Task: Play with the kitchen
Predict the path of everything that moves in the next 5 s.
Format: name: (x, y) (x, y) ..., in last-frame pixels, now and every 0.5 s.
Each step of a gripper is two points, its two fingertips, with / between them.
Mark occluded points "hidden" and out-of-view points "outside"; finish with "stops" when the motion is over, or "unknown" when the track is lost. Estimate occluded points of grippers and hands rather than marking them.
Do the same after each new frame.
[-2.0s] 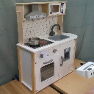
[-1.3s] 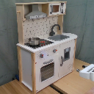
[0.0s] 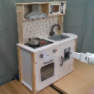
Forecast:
white robot gripper: (70, 53)/(76, 54) (69, 51)/(74, 53) (67, 51)/(72, 53) (66, 50)/(70, 53) (66, 49)/(69, 53) (64, 48)/(68, 52) (63, 47)/(67, 51) (62, 46)/(65, 51) (61, 47)/(64, 52) (59, 47)/(62, 52) (56, 48)/(59, 52)

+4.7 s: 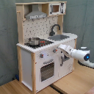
white robot gripper: (58, 47)/(61, 52) (55, 48)/(58, 53) (53, 49)/(56, 53) (53, 49)/(56, 52) (53, 50)/(56, 52) (53, 51)/(56, 51) (53, 51)/(56, 50) (53, 51)/(56, 50) (53, 52)/(56, 50) stops

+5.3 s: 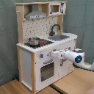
white robot gripper: (53, 52)/(57, 50) (53, 53)/(58, 51) (53, 53)/(58, 52) (54, 53)/(60, 52) (56, 53)/(61, 53) (58, 52)/(63, 54) (59, 53)/(64, 56) (59, 54)/(64, 58) (60, 55)/(64, 59) (61, 56)/(65, 61) (61, 56)/(65, 63)

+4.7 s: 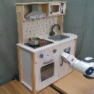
white robot gripper: (61, 56)/(65, 62) (61, 56)/(65, 63) (62, 57)/(65, 64) (62, 57)/(64, 65) (61, 56)/(62, 64) (59, 55)/(60, 64) (57, 55)/(57, 64) (55, 56)/(56, 64) (54, 56)/(55, 64) (53, 56)/(54, 63) (52, 58)/(53, 63)

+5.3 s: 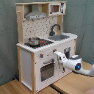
white oven door with window: (47, 72) (48, 72) (49, 73) (50, 74) (50, 74) (51, 74) (51, 75) (52, 76) (52, 76) (52, 76) (51, 75)
white robot gripper: (53, 60)/(53, 62) (54, 60)/(54, 62) (55, 61)/(55, 63) (56, 62)/(56, 64) (56, 63)/(57, 64) (57, 63)/(57, 65) (57, 64)/(57, 66) (57, 65)/(57, 67) (57, 65)/(57, 67) (56, 63)/(57, 69) (56, 61)/(57, 69)

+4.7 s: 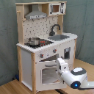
white robot gripper: (56, 62)/(57, 71) (55, 60)/(57, 69) (56, 58)/(58, 66) (56, 55)/(59, 63) (57, 52)/(60, 59) (57, 49)/(61, 56) (57, 46)/(62, 53) (58, 44)/(63, 49) (59, 43)/(64, 48) (61, 43)/(66, 47) (62, 43)/(67, 45)

